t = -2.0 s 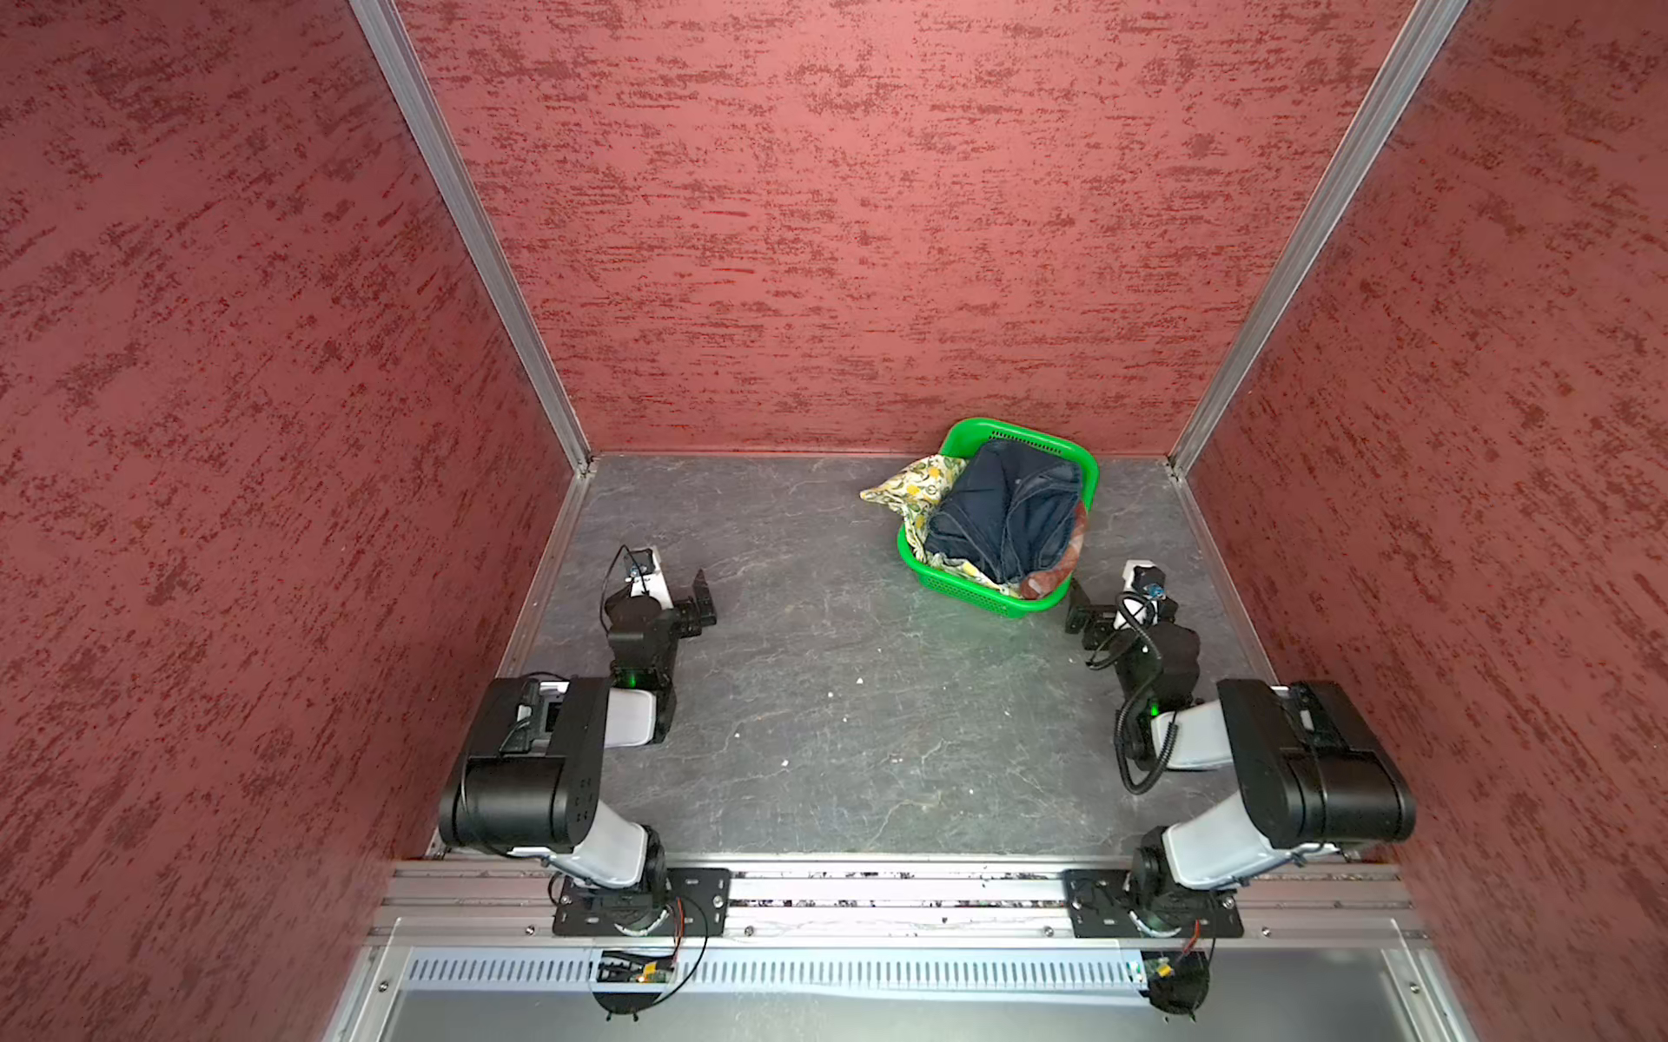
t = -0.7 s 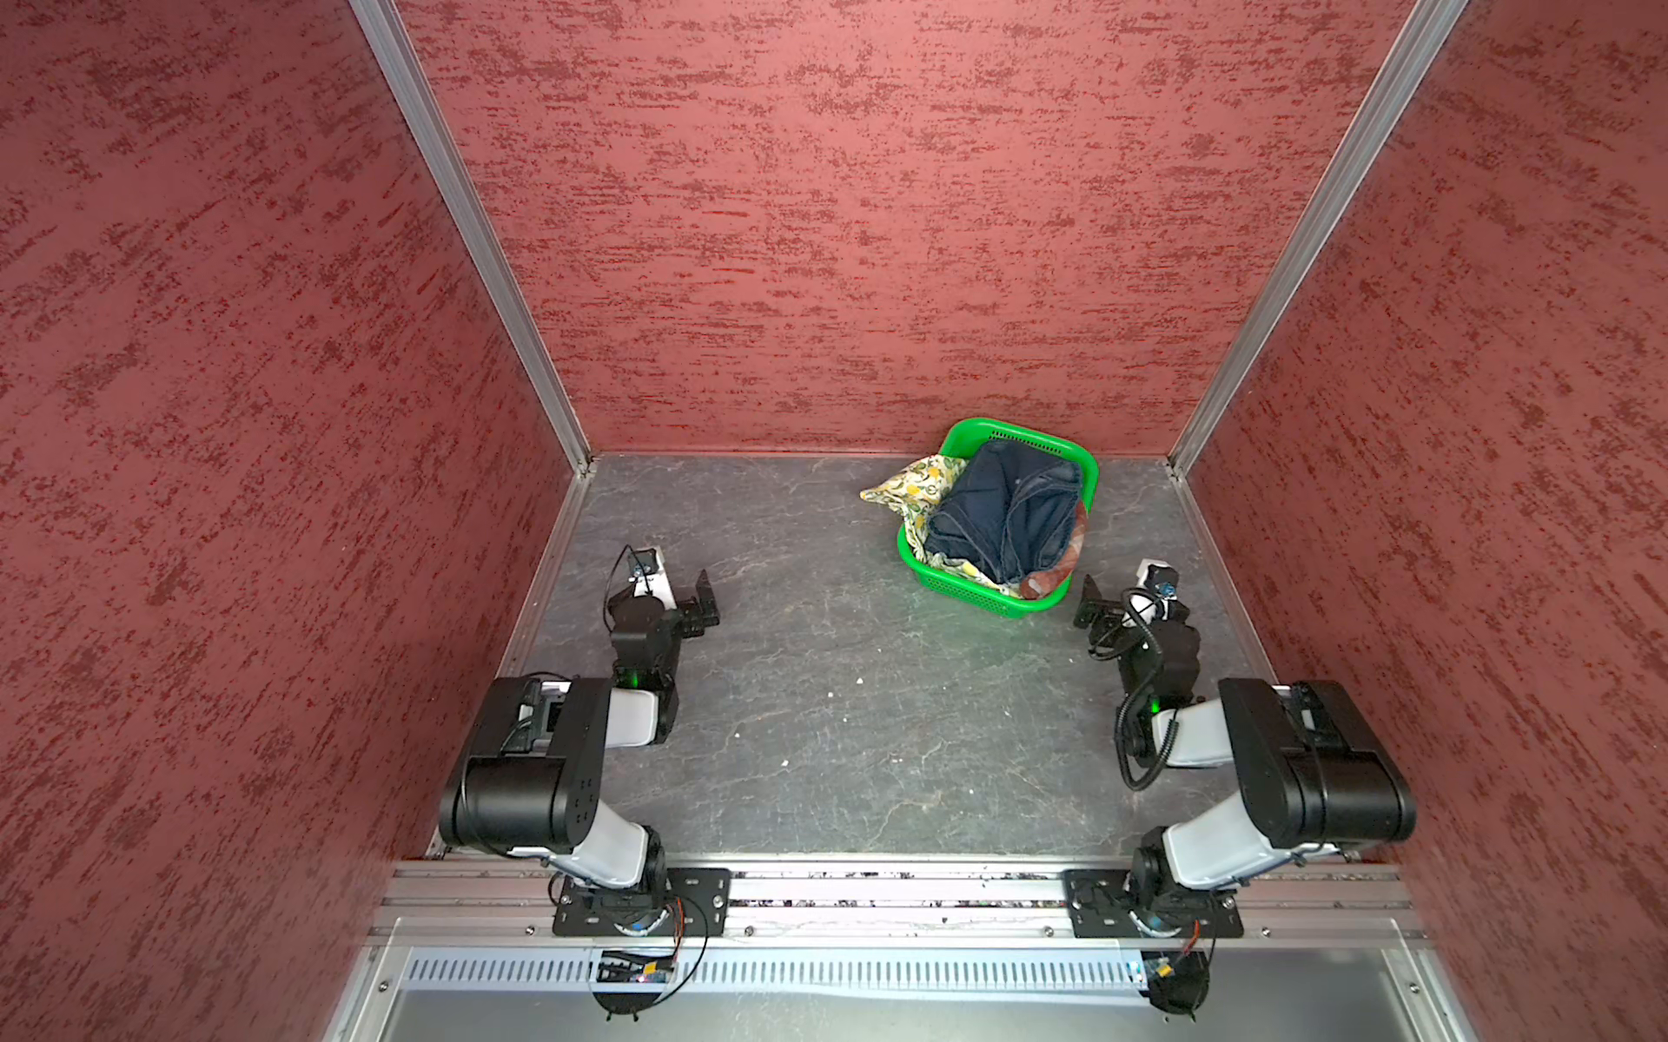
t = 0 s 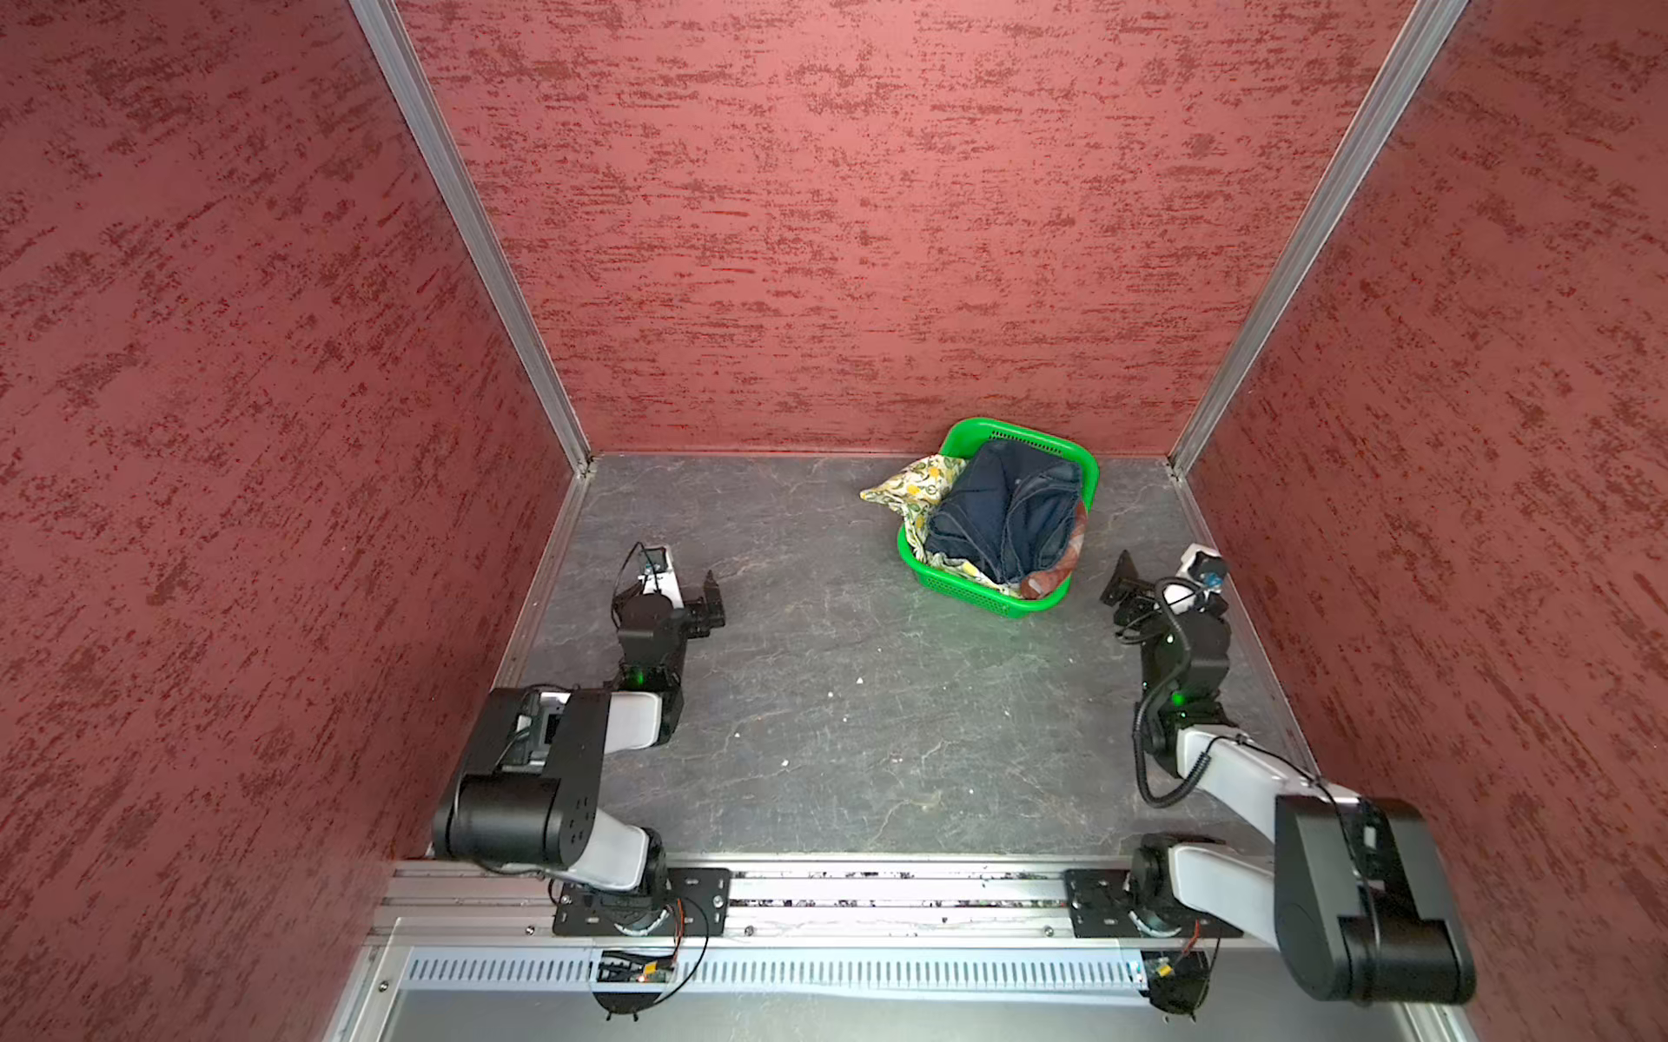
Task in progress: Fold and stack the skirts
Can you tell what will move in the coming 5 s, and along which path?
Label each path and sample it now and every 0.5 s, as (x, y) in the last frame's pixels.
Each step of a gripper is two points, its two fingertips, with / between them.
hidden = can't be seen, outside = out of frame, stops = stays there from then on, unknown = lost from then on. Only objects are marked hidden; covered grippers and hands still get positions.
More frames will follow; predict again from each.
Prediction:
green plastic basket: (998, 516) (998, 516) (992, 511) (934, 494) (920, 490) (920, 490) (920, 490) (920, 490) (975, 492) (1067, 497) (1084, 498)
blue denim skirt: (1006, 511) (1006, 511) (999, 506) (927, 485) (910, 479) (910, 479) (910, 479) (910, 479) (965, 479) (1056, 479) (1074, 479)
yellow floral skirt: (949, 511) (949, 511) (942, 506) (895, 470) (884, 461) (884, 461) (884, 461) (884, 461) (944, 462) (1045, 463) (1062, 464)
reddish-brown skirt: (1045, 552) (1045, 552) (1039, 548) (931, 526) (904, 521) (904, 521) (904, 521) (904, 521) (953, 517) (1034, 511) (1050, 511)
robot's left gripper: (647, 580)/(709, 574) (721, 528)/(782, 527) (735, 555)/(794, 549) (702, 556)/(762, 541) (750, 595)/(800, 570) (806, 570)/(844, 550) (822, 537)/(847, 525) (816, 539)/(840, 528) (823, 534)/(851, 523) (824, 556)/(855, 545) (809, 574)/(847, 562)
robot's right gripper: (1126, 553)/(1190, 575) (1099, 524)/(1136, 558) (1035, 554)/(1053, 592) (863, 538)/(885, 566) (945, 577)/(982, 601) (1014, 550)/(1059, 573) (1031, 481)/(1072, 494) (1019, 489)/(1036, 491) (1053, 513)/(1064, 517) (1166, 536)/(1198, 555) (1070, 466)/(1117, 477)

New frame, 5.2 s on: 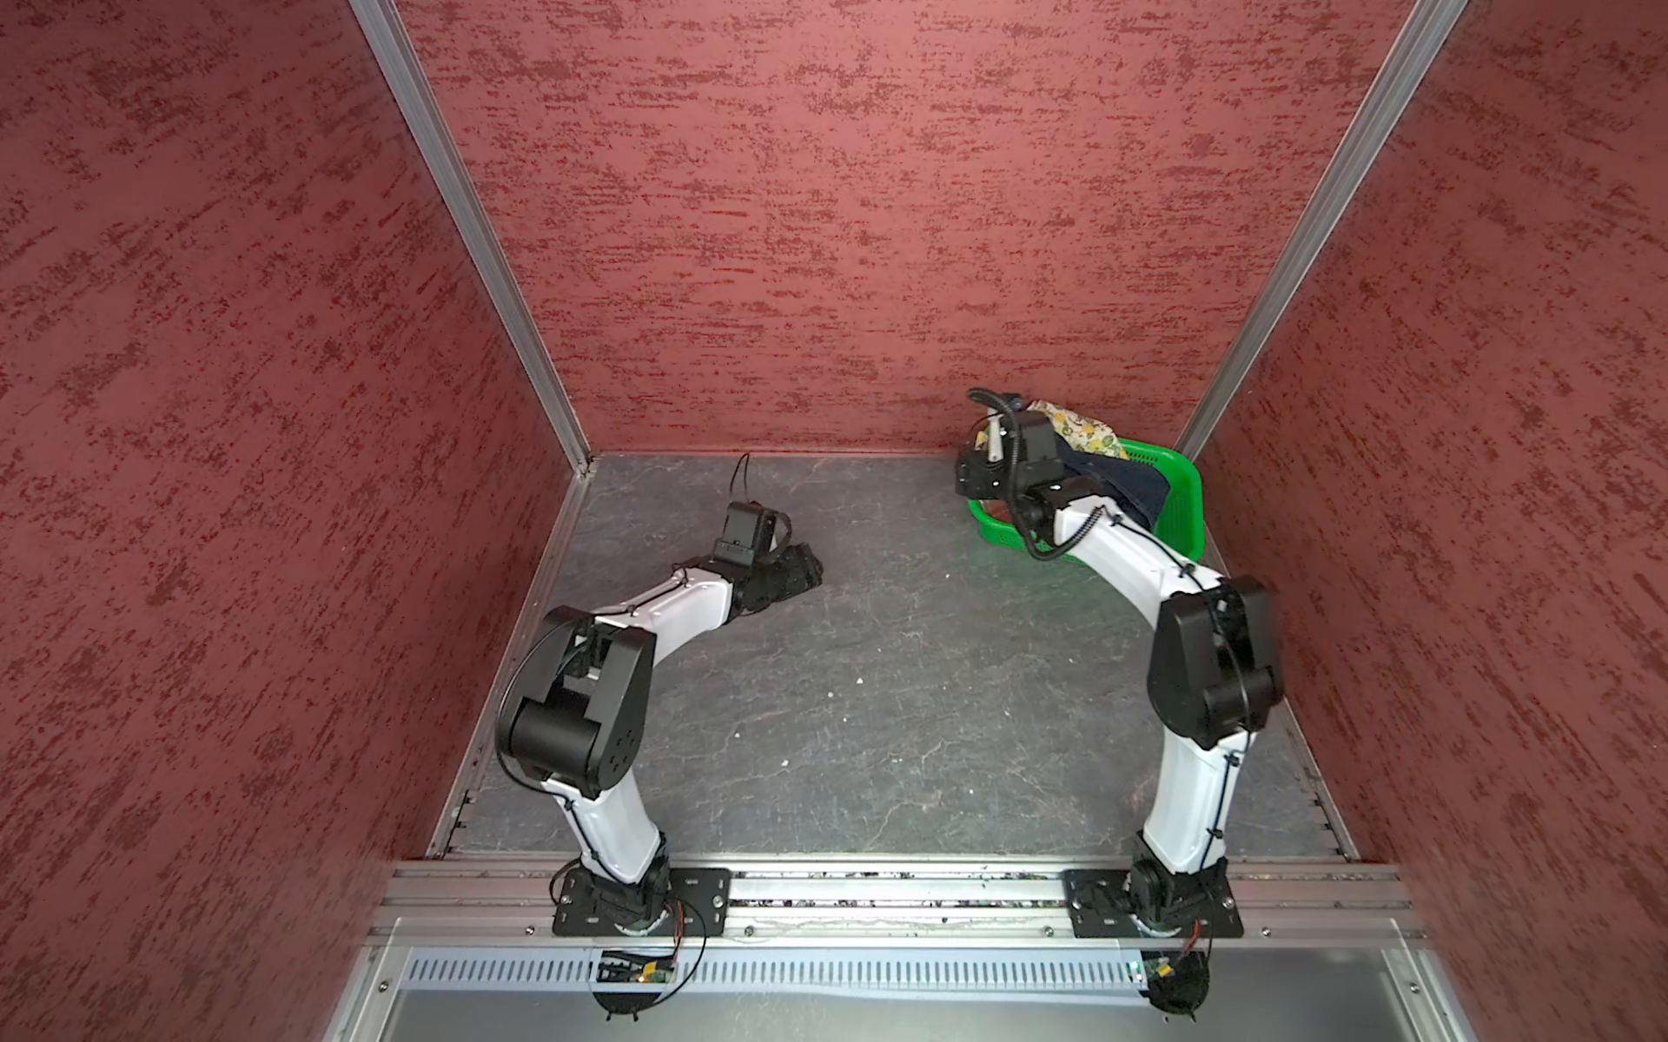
green plastic basket: (1087, 498) (1091, 498) (1102, 499) (1122, 495) stops
blue denim skirt: (1076, 479) (1080, 479) (1086, 480) (1106, 485) (1113, 485) (1113, 485) (1109, 485) (1104, 485) (1060, 447) (975, 406) (908, 534)
yellow floral skirt: (1063, 464) (1067, 464) (1073, 467) (1091, 472) stops
reddish-brown skirt: (1053, 511) (1057, 512) (1069, 517) (1094, 524) stops
robot's left gripper: (783, 583)/(821, 568) (761, 598)/(799, 579) (769, 594)/(807, 577) (772, 596)/(811, 578) (774, 596)/(811, 579) (767, 601)/(821, 587) (807, 539)/(871, 549) (809, 562)/(869, 575) (744, 554)/(805, 552) (675, 552)/(735, 532) (657, 560)/(715, 533)
robot's right gripper: (964, 462)/(1008, 462) (910, 472)/(947, 475) (929, 497)/(966, 508) (951, 499)/(989, 512) (956, 500)/(994, 512) (998, 435)/(1043, 444) (1115, 471)/(1166, 483) (1146, 474)/(1148, 475) (1140, 359)/(1145, 359) (1016, 238)/(1021, 237) (902, 496)/(945, 479)

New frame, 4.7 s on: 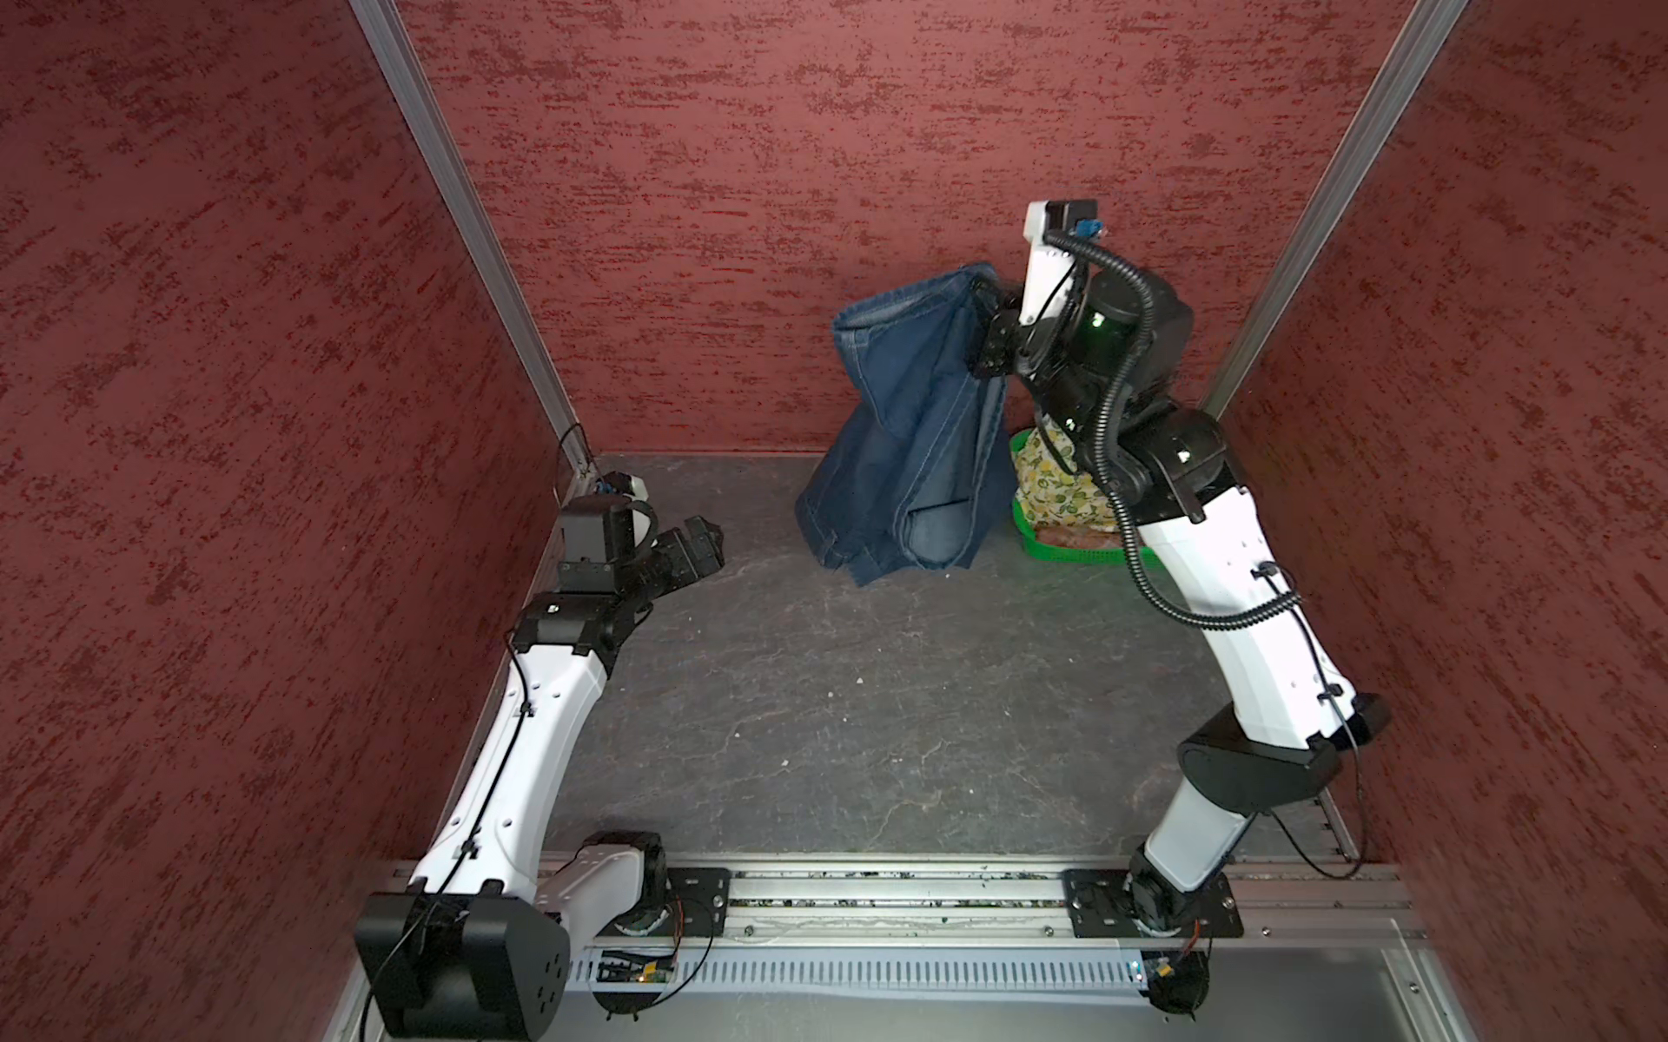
blue denim skirt: (917, 427) (902, 604) (902, 604) (902, 604) (904, 604) (888, 609) (855, 625) (842, 633) stops
robot's left gripper: (659, 557)/(719, 532) (671, 567)/(726, 541) (752, 632)/(805, 612) (789, 629)/(824, 609) (812, 592)/(814, 591) (781, 497)/(783, 496) (691, 580)/(735, 558) (660, 636)/(704, 608) (674, 653)/(708, 629) (695, 634)/(697, 633) (695, 629)/(697, 628)
robot's right gripper: (982, 282)/(986, 281) (921, 551)/(974, 532) (924, 547)/(970, 537) (947, 555)/(995, 548) (955, 567)/(1002, 560) (948, 599)/(992, 588) (936, 617)/(978, 606) (889, 699)/(929, 679) (895, 733)/(934, 713) (880, 800)/(912, 762) (886, 807)/(905, 781)

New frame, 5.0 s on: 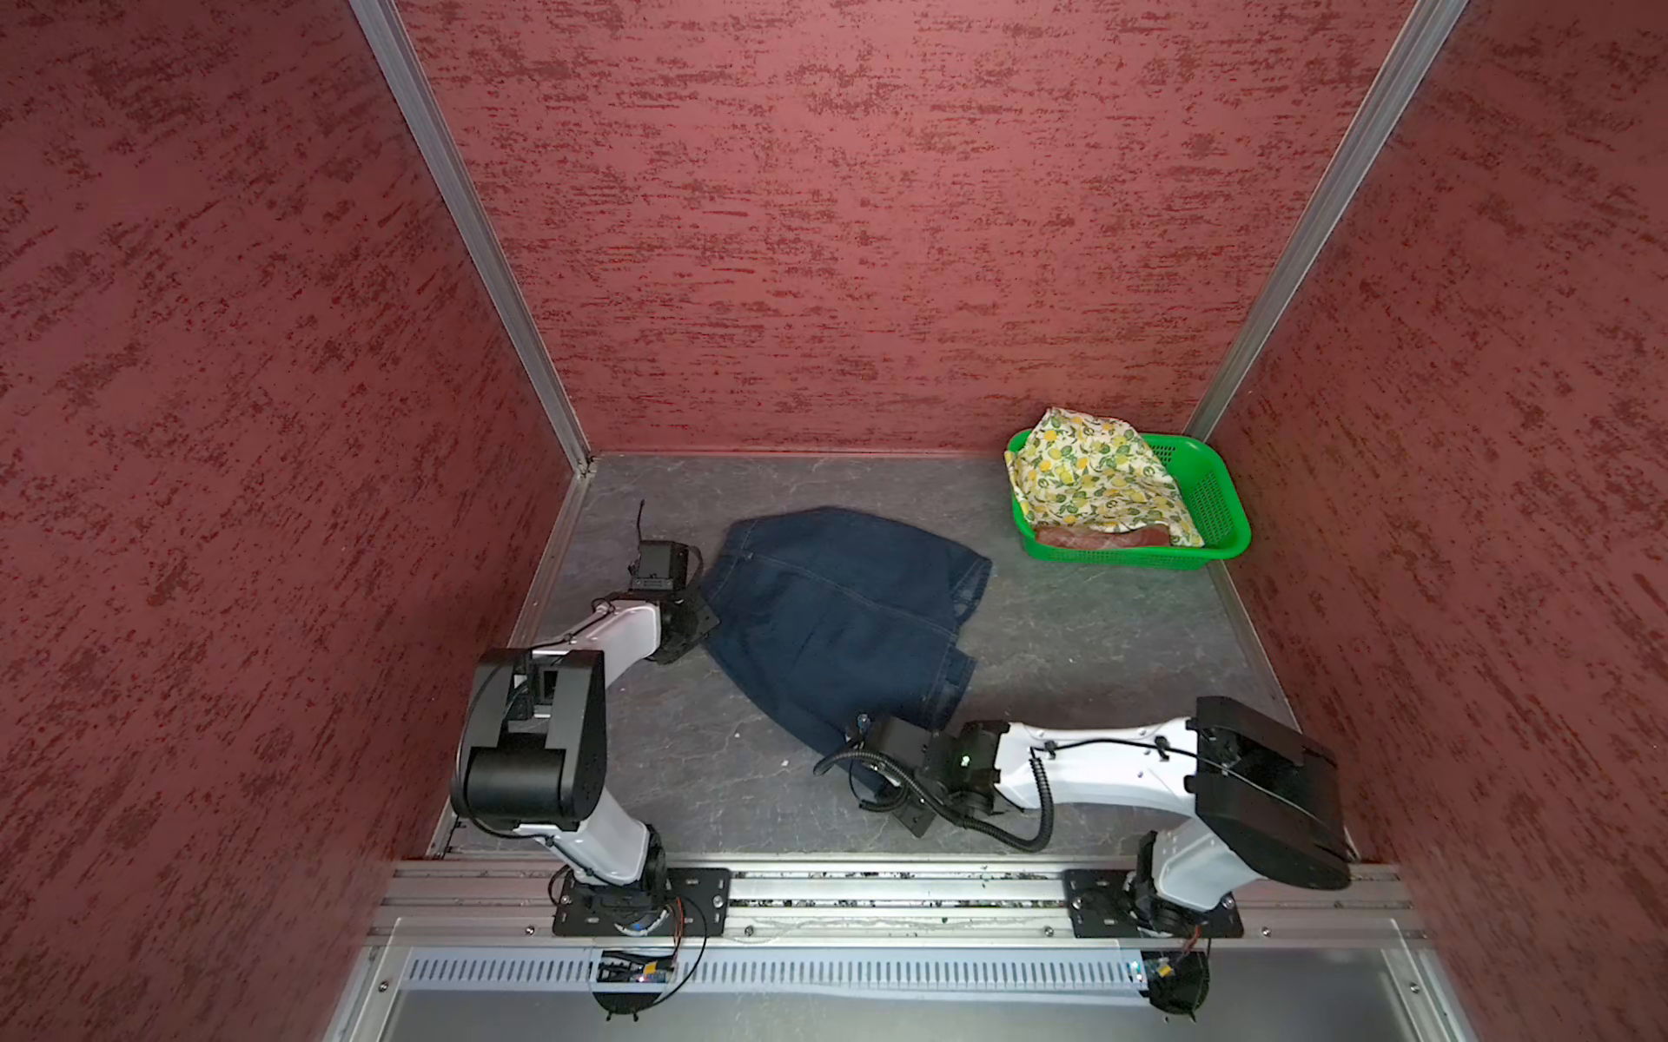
blue denim skirt: (842, 633) (827, 590) (819, 585) (841, 588) (843, 589) (842, 589) (842, 589) (842, 589) (842, 589) (842, 591) (839, 612)
robot's left gripper: (695, 629)/(697, 628) (680, 559)/(682, 557) (656, 500)/(659, 499) (698, 463)/(700, 462) (681, 521)/(731, 491) (691, 647)/(737, 624) (700, 659)/(719, 649) (683, 650)/(705, 635) (692, 657)/(708, 645) (705, 655)/(706, 654) (705, 682)/(706, 681)
robot's right gripper: (886, 808)/(905, 781) (908, 664)/(913, 661) (1007, 527)/(1014, 525) (990, 434)/(996, 433) (913, 447)/(961, 438) (934, 591)/(981, 585) (936, 676)/(981, 673) (934, 703)/(968, 705) (933, 713)/(966, 716) (946, 713)/(947, 713) (976, 705)/(978, 705)

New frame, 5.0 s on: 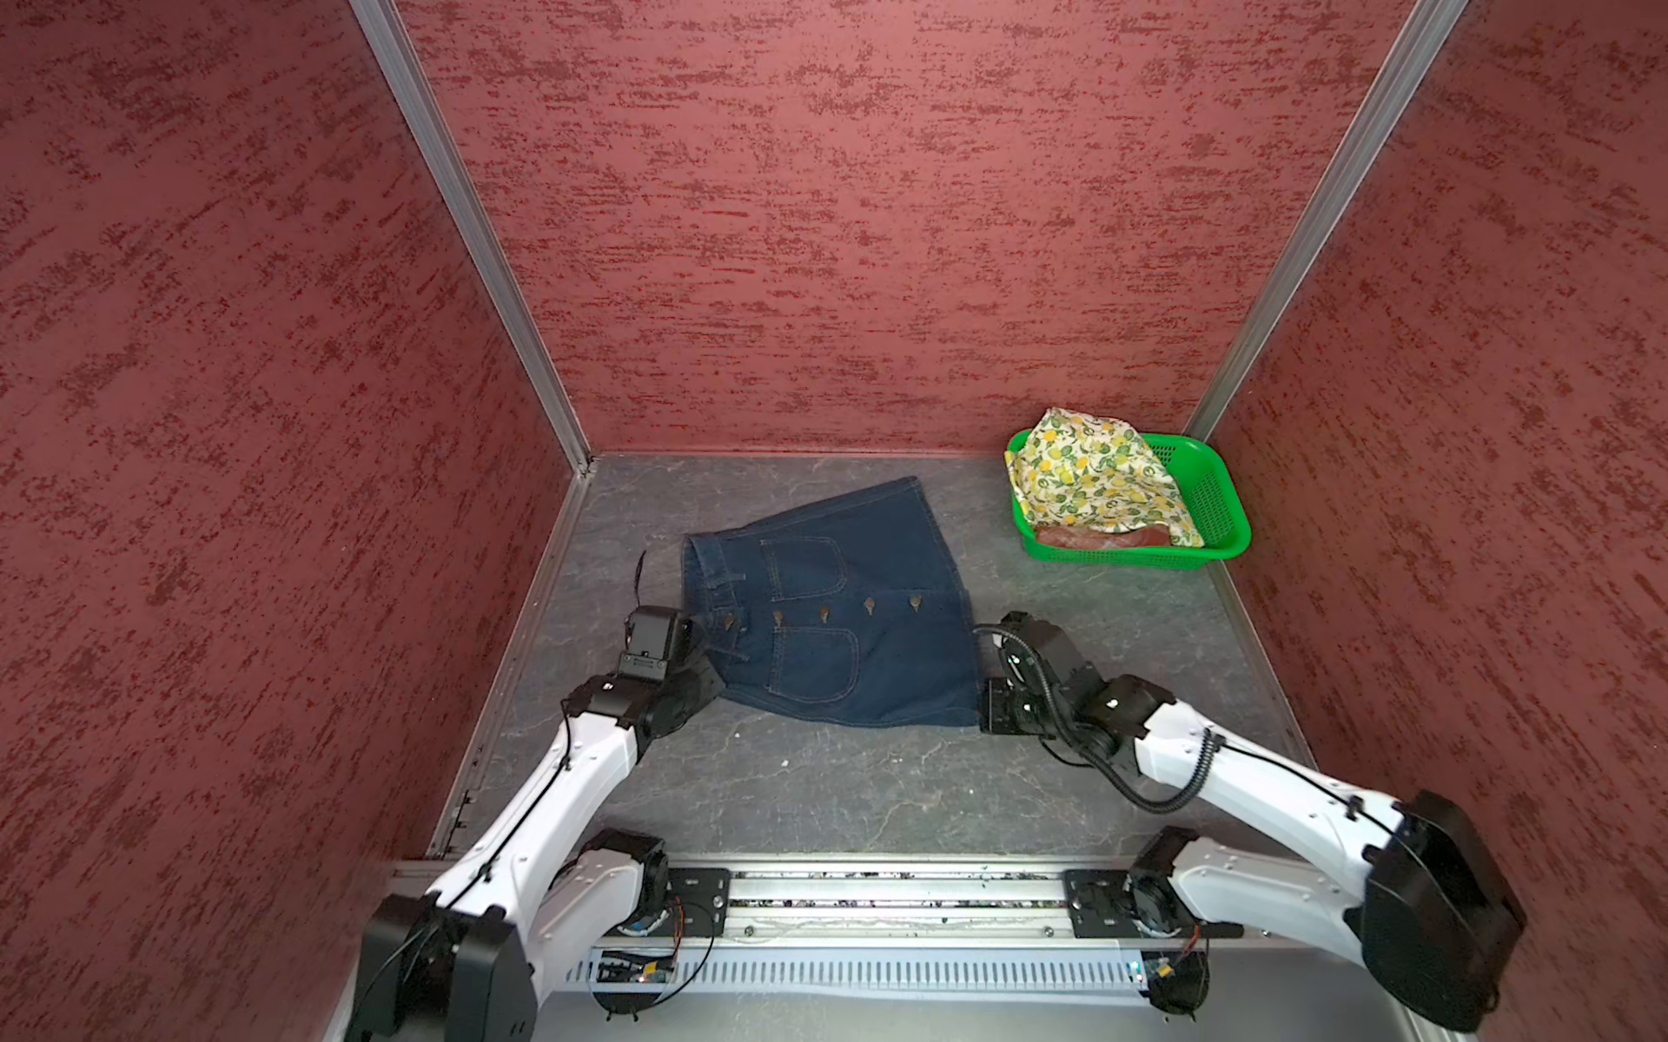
blue denim skirt: (839, 612) (832, 607) (815, 600) (805, 597) (805, 597) (805, 599) (805, 606) (809, 610) (831, 620) (856, 632) (878, 643)
robot's left gripper: (705, 682)/(706, 681) (705, 650)/(707, 650) (655, 609)/(679, 587) (636, 597)/(686, 557) (652, 671)/(706, 635) (657, 633)/(707, 599) (663, 567)/(713, 535) (677, 664)/(732, 629) (696, 631)/(747, 601) (760, 562)/(810, 541) (803, 561)/(855, 550)
robot's right gripper: (976, 705)/(978, 705) (984, 596)/(987, 596) (874, 459)/(908, 463) (914, 487)/(960, 489) (884, 572)/(925, 566) (890, 647)/(910, 643) (877, 601)/(910, 599) (901, 591)/(930, 592) (878, 675)/(883, 676) (871, 645)/(909, 649) (952, 621)/(990, 634)

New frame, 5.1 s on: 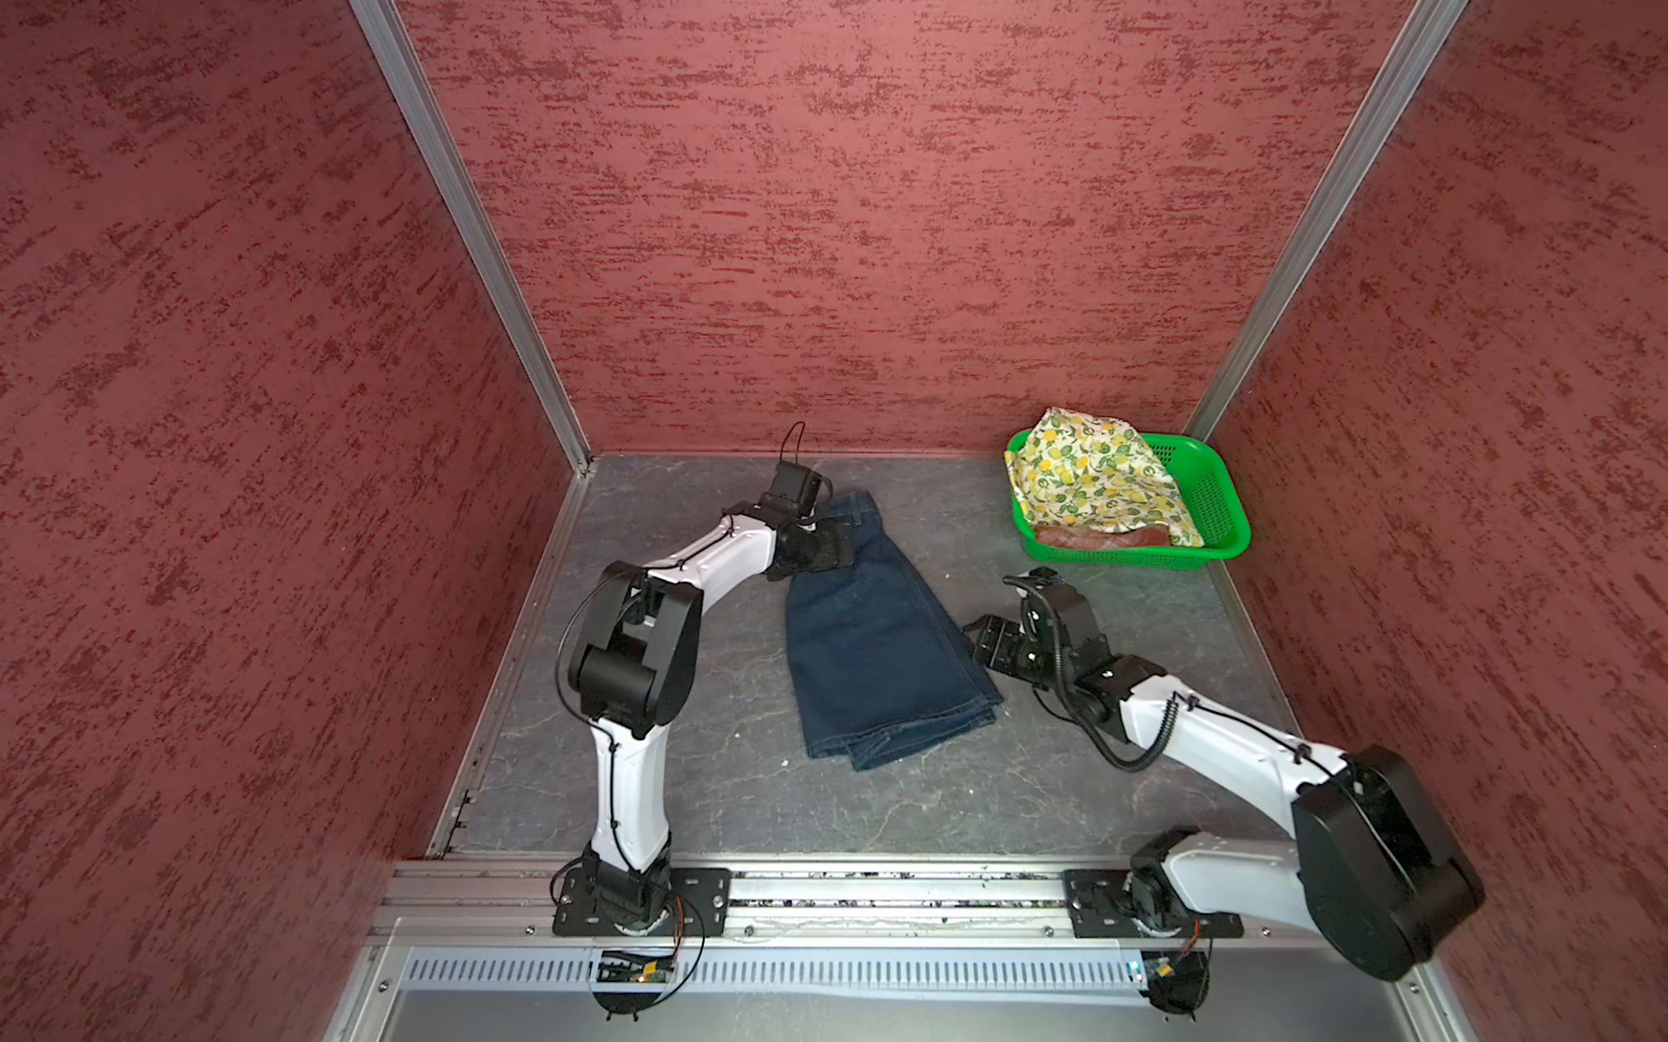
robot's left gripper: (799, 563)/(852, 553) (869, 593)/(925, 614) (895, 662)/(939, 700) (848, 701)/(897, 748) (835, 716)/(882, 762) (826, 726)/(850, 743) (815, 709)/(816, 710) (771, 728)/(781, 728) (716, 755)/(764, 733) (712, 758)/(754, 725) (779, 745)/(781, 744)
robot's right gripper: (963, 631)/(1002, 645) (1042, 616)/(1072, 643) (1072, 620)/(1098, 652) (1036, 632)/(1069, 660) (999, 645)/(1036, 667) (985, 655)/(1024, 674) (971, 656)/(1011, 672) (948, 669)/(983, 683) (937, 658)/(973, 671) stops

